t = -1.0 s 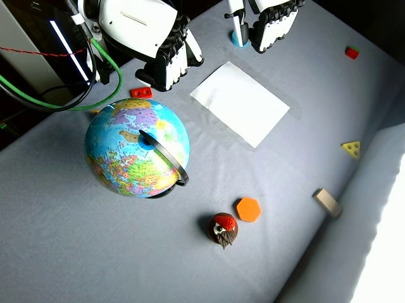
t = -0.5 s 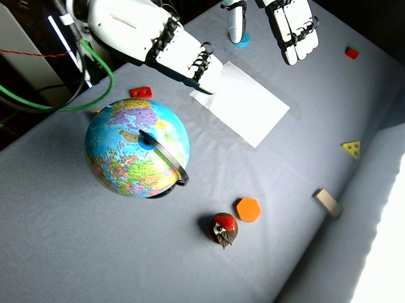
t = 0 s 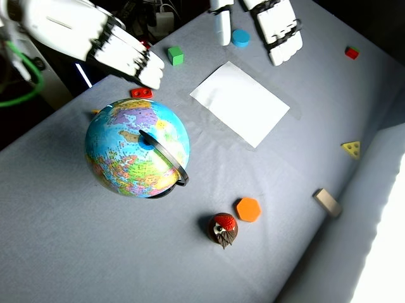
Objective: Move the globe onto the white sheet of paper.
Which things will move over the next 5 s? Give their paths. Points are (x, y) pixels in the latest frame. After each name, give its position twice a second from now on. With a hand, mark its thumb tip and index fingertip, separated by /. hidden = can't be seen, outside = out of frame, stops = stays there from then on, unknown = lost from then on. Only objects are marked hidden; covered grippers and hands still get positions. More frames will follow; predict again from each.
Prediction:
left white robot hand: (121, 33)/(162, 64) (84, 42)/(134, 69) (64, 88)/(105, 122) (61, 115)/(99, 153) (69, 129)/(108, 171) (78, 144)/(117, 189) (80, 153)/(121, 198) (79, 158)/(123, 200) (70, 148)/(125, 187) (71, 152)/(131, 178) (83, 152)/(143, 175)
right white robot hand: (225, 44)/(277, 64) (211, 43)/(261, 62) (192, 45)/(236, 69) (185, 49)/(224, 75) (185, 55)/(221, 82) (185, 60)/(217, 89) (187, 64)/(218, 93) (190, 67)/(221, 95) (186, 69)/(218, 97) stops

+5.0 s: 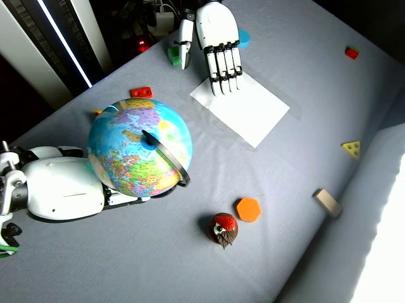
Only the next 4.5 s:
colorful globe on black stand: (140, 148) (162, 140) (203, 112) (232, 100) (241, 89) (251, 78) (251, 73) (246, 72) stops
left white robot hand: (83, 152)/(143, 175) (97, 148)/(156, 167) (132, 124)/(182, 145) (162, 117)/(206, 132) (175, 107)/(215, 121) (188, 96)/(224, 109) (177, 90)/(213, 107) (148, 88)/(188, 111) (143, 94)/(178, 130) (149, 102)/(178, 147)
right white robot hand: (184, 68)/(217, 95) (182, 68)/(215, 95) (187, 68)/(222, 92) (186, 68)/(219, 93) (185, 67)/(219, 93) (184, 66)/(218, 92) (183, 63)/(218, 90) (181, 59)/(217, 87) (164, 57)/(202, 87) (147, 57)/(187, 90)

